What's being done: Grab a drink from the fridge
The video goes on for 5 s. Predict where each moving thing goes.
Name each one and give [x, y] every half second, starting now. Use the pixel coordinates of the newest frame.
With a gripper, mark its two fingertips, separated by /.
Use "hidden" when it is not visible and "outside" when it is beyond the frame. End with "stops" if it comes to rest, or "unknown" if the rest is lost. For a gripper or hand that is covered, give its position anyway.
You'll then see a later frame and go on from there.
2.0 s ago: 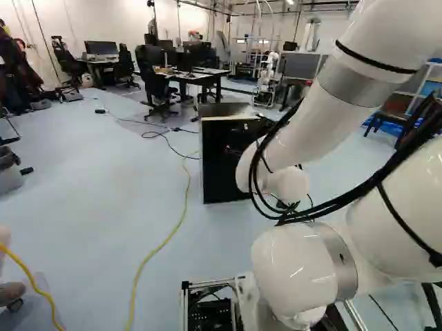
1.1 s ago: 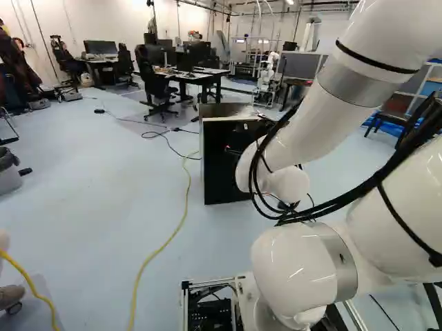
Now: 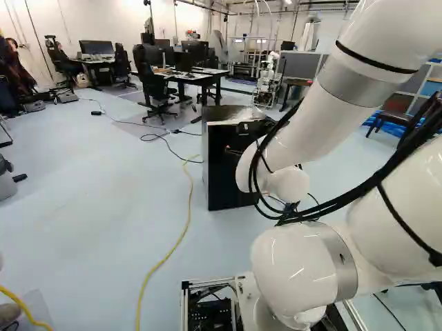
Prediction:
black mini fridge door: [242, 166] [245, 168] [249, 170] [253, 172] [257, 174] [260, 175] stops
robot's right gripper: [229, 148]/[259, 147] [229, 148]/[259, 147] [229, 148]/[259, 147] [229, 148]/[259, 147] [229, 148]/[259, 147] [229, 148]/[259, 147] [228, 149]/[258, 147] [226, 147]/[256, 146] [222, 145]/[251, 145] [219, 142]/[247, 144] [218, 140]/[245, 143]

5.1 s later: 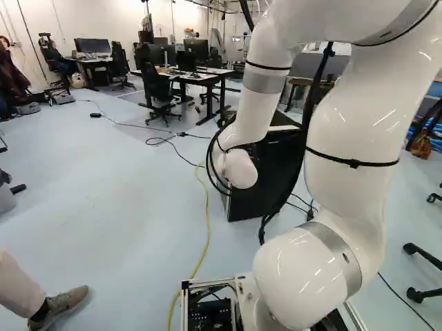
robot's right gripper: [218, 140]/[245, 143] [220, 140]/[247, 144] [224, 142]/[250, 147] [228, 143]/[253, 150] [231, 141]/[255, 148] [229, 139]/[252, 147] [228, 137]/[251, 146] [229, 137]/[251, 145] [231, 137]/[253, 146] [233, 137]/[255, 146] [235, 137]/[257, 147]

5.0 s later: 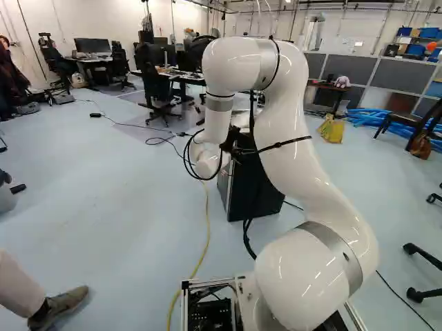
black mini fridge door: [262, 175] [262, 175] [262, 175] [262, 175] [263, 177] [264, 178] [264, 179] [265, 180] stops
robot's right gripper: [235, 137]/[257, 147] [237, 137]/[258, 148] [238, 138]/[259, 148] [239, 138]/[260, 149] [241, 139]/[261, 150] [242, 139]/[263, 151] [243, 140]/[264, 152] [245, 142]/[266, 154] [247, 143]/[268, 156] [249, 146]/[270, 158] [251, 148]/[273, 161]

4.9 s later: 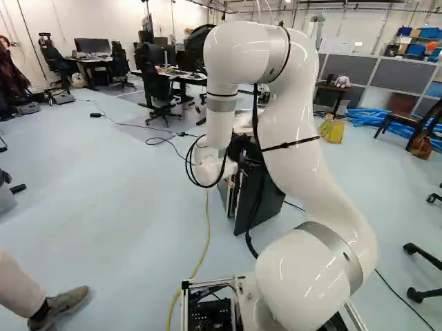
black mini fridge door: [267, 182] [268, 184] [269, 186] [271, 187] [273, 189] [276, 191] [279, 192] [283, 194] [288, 195] [294, 195] [300, 196]
robot's right gripper: [251, 148]/[273, 160] [253, 150]/[276, 163] [256, 154]/[279, 167] [259, 157]/[284, 170] [264, 158]/[289, 172] [270, 160]/[295, 175] [277, 163]/[303, 179] [285, 166]/[312, 182] [294, 169]/[321, 188] [305, 172]/[331, 193] [314, 173]/[338, 195]

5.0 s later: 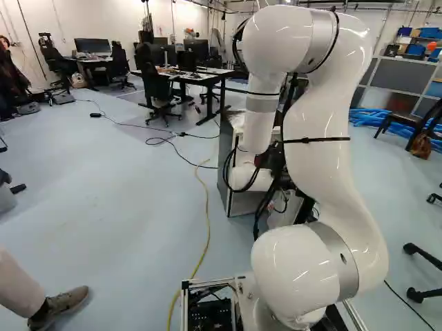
black mini fridge door: [300, 196] [306, 196] [312, 195] [318, 194] [322, 193] [326, 191] [328, 190] stops
robot's right gripper: [314, 173]/[338, 195] [321, 172]/[343, 195] [329, 170]/[347, 195] [337, 169]/[352, 195] [344, 169]/[357, 194] [350, 169]/[360, 195] [356, 170]/[364, 195] [358, 169]/[366, 195] [349, 164]/[364, 188] [333, 156]/[355, 176] [316, 150]/[342, 167]

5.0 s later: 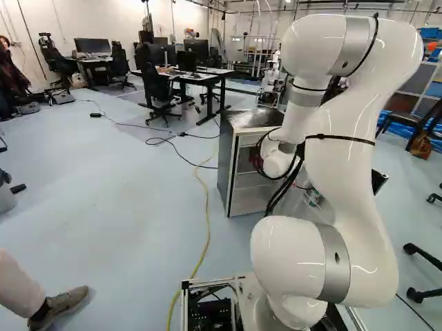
robot's right gripper: [316, 150]/[342, 167] [301, 147]/[329, 160] [287, 145]/[316, 155] [275, 147]/[304, 153] [263, 152]/[291, 156] [255, 160]/[281, 162] [257, 166]/[282, 167] [257, 172]/[280, 172] [255, 177]/[277, 176] stops

